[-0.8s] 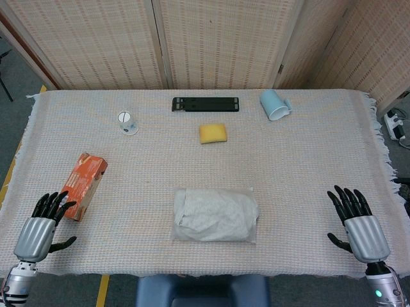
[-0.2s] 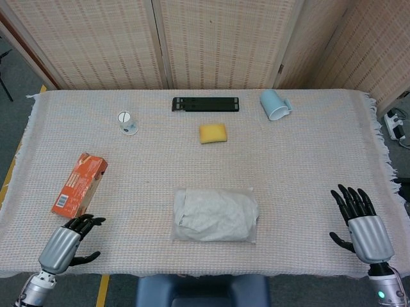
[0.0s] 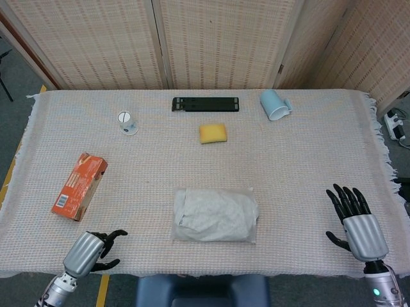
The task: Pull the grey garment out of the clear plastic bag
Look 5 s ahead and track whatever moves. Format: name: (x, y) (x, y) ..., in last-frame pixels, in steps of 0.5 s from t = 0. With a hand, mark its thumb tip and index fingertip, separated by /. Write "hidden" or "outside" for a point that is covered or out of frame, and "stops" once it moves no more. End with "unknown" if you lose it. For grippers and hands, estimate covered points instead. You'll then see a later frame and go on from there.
clear plastic bag: (214, 215) (214, 215) (214, 215) (214, 215) (215, 215) (216, 215) (217, 214) (216, 214) (215, 214) (215, 213) (199, 207)
folded grey garment: (216, 215) (216, 215) (216, 215) (216, 215) (216, 215) (217, 215) (218, 215) (217, 215) (217, 214) (216, 214) (237, 214)
left robot hand: (119, 260)/(127, 233) (156, 252)/(160, 239) (165, 243)/(171, 229) (172, 242)/(177, 228) (175, 240)/(179, 232) (178, 239)/(181, 234) (178, 240)/(181, 234) (178, 239)/(181, 233) (177, 237)/(179, 231) (176, 235)/(178, 228) (152, 220)/(154, 213)
right robot hand: (327, 232)/(327, 191) (327, 231)/(327, 189) (329, 229)/(330, 187) (329, 228)/(329, 186) (329, 228)/(330, 186) (319, 223)/(318, 186) (292, 216)/(287, 191) (268, 217)/(263, 200) (258, 215)/(254, 200) (256, 216)/(254, 203) (283, 204)/(283, 196)

